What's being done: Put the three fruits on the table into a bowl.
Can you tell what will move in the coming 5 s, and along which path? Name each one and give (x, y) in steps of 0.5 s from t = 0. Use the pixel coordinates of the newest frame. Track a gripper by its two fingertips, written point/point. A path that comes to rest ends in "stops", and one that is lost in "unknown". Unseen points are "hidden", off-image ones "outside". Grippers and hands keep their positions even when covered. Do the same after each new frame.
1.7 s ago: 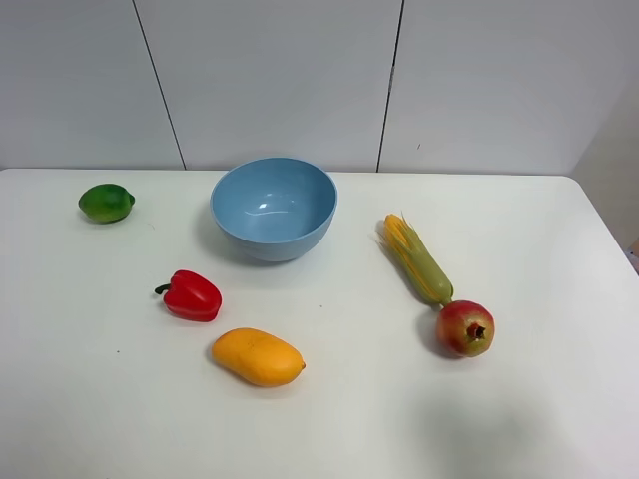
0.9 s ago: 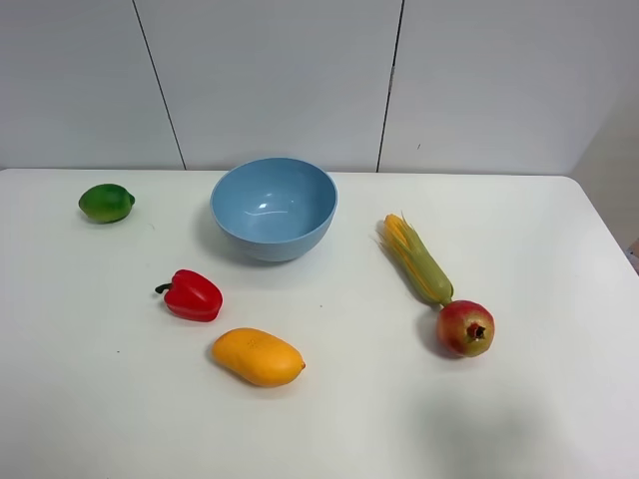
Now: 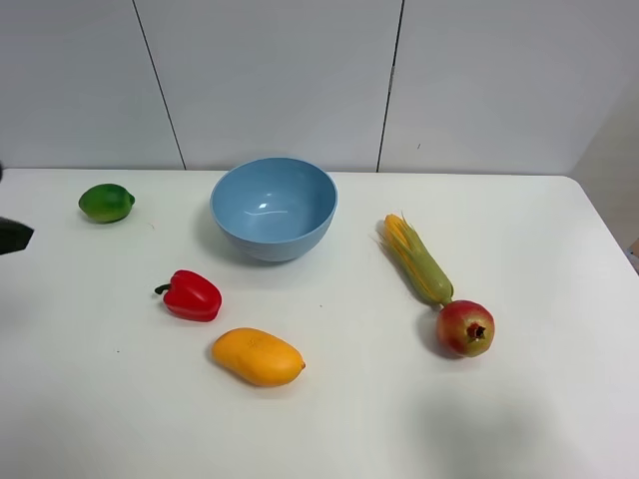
green lime: (106, 203) (106, 203) (106, 203) (106, 203) (106, 203) (106, 203) (106, 203) (108, 197) (117, 169) (127, 141) (176, 154)
left gripper: (30, 237)/(1, 172) (64, 222)/(41, 169) (98, 206)/(81, 167) (124, 196)/(113, 168) (120, 208)/(113, 180) (108, 207)/(103, 181) (116, 215)/(112, 190) (127, 212)/(122, 187) (138, 182)/(130, 152) (150, 152)/(139, 116) (198, 162)/(194, 130)

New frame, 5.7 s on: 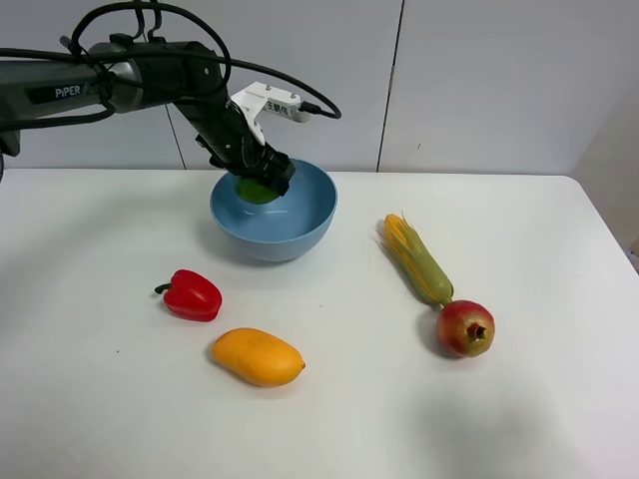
green lime: (260, 186) (280, 206) (289, 219) stops
orange mango: (258, 356) (258, 356) (258, 356) (258, 356) (258, 356) (258, 356) (258, 356) (258, 356) (258, 356) (258, 364) (292, 297)
left gripper: (283, 192)/(289, 168) (282, 186)/(290, 158) (268, 220)/(278, 178) (241, 311)/(258, 248) (233, 368)/(259, 302) (240, 384)/(268, 320) (243, 395)/(269, 329) (241, 399)/(267, 332) (242, 407)/(268, 338) (246, 396)/(264, 345) (280, 332)/(293, 277)

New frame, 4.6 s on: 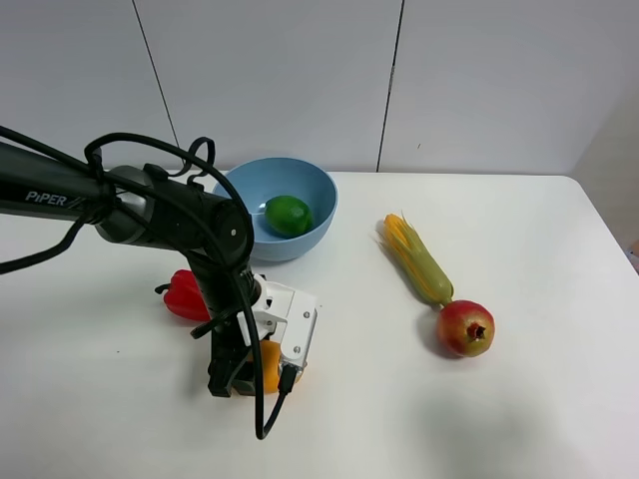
orange mango: (259, 366) (301, 280) (249, 134) (253, 167) (258, 201) (260, 215) stops
left gripper: (247, 393)/(264, 346) (288, 316)/(300, 260) (271, 152)/(266, 121) (271, 158)/(270, 127) (272, 165)/(274, 134) (224, 146)/(224, 111) (157, 117)/(152, 75) outside outside outside outside

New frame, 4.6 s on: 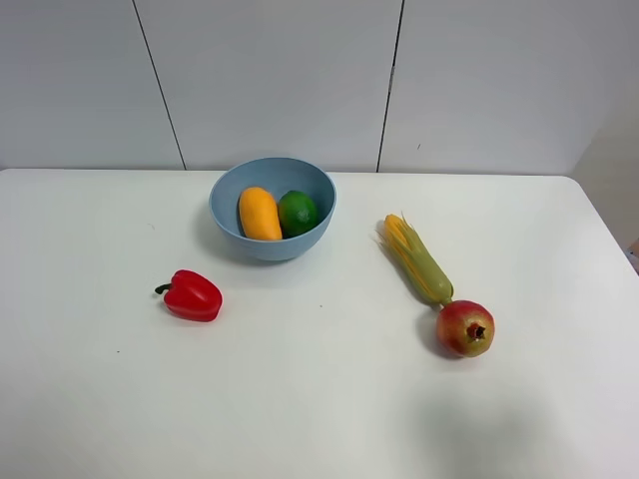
right gripper: outside outside outside outside outside (589, 353)/(637, 384) (551, 326)/(635, 347) (477, 305)/(565, 321) (456, 312)/(538, 325) (444, 311)/(522, 325) (427, 323)/(502, 334)

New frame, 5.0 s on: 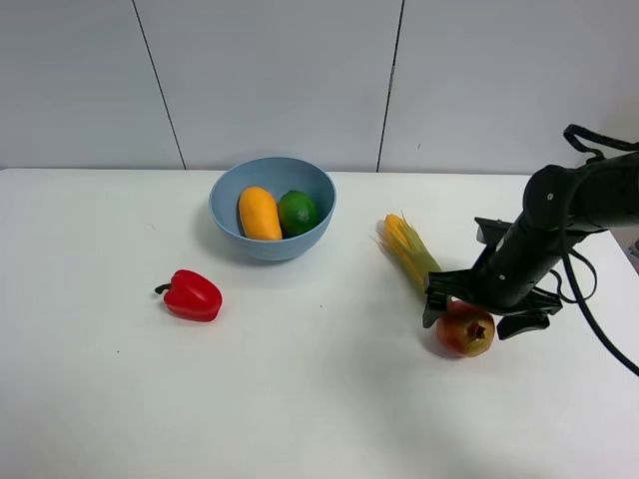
red pomegranate: (465, 328) (466, 329) (471, 310) (395, 176) (286, 163) (265, 191) (277, 214) (285, 225) stops
right gripper: (425, 324)/(500, 335) (430, 336)/(495, 342) (435, 325)/(498, 324) (356, 187)/(421, 184) (258, 178)/(305, 173) (240, 209)/(284, 200) (240, 214)/(298, 196) (255, 185)/(324, 155) outside outside outside

